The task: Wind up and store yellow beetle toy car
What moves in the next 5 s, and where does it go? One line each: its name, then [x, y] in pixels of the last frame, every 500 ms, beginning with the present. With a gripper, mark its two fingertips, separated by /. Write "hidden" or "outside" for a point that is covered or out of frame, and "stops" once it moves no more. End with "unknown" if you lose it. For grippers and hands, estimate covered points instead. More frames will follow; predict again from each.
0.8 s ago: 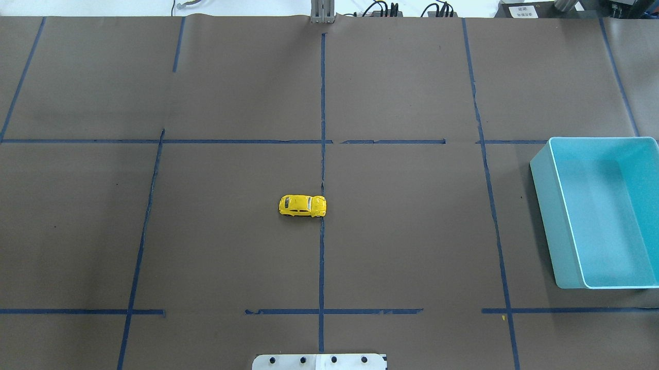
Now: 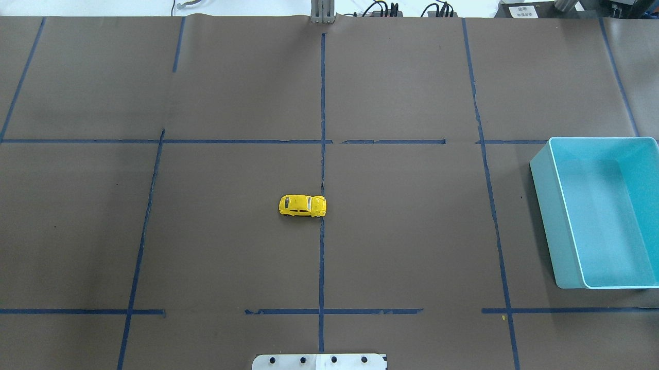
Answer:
robot's left gripper: outside outside outside outside outside outside [35, 113]/[69, 136] [202, 150]/[213, 188] [288, 191]/[284, 234] [293, 198]/[287, 239] [296, 185]/[292, 224]

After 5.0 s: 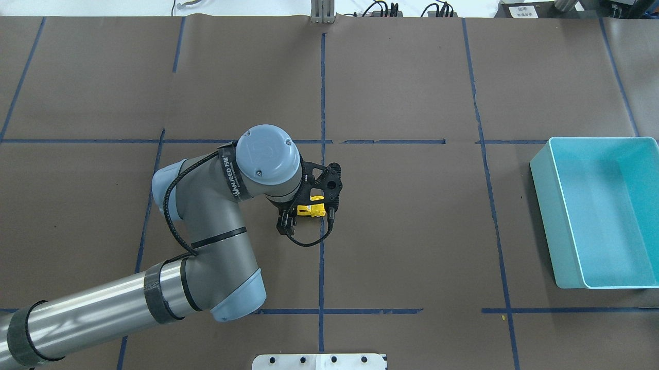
robot's left gripper: [296, 185]/[292, 224] [304, 183]/[301, 220] [308, 185]/[304, 221] [312, 192]/[309, 227] [312, 195]/[309, 229] [309, 199]/[307, 231] [302, 198]/[300, 222] [298, 199]/[297, 216] [293, 193]/[291, 210] [297, 193]/[295, 210] [305, 191]/[303, 209]

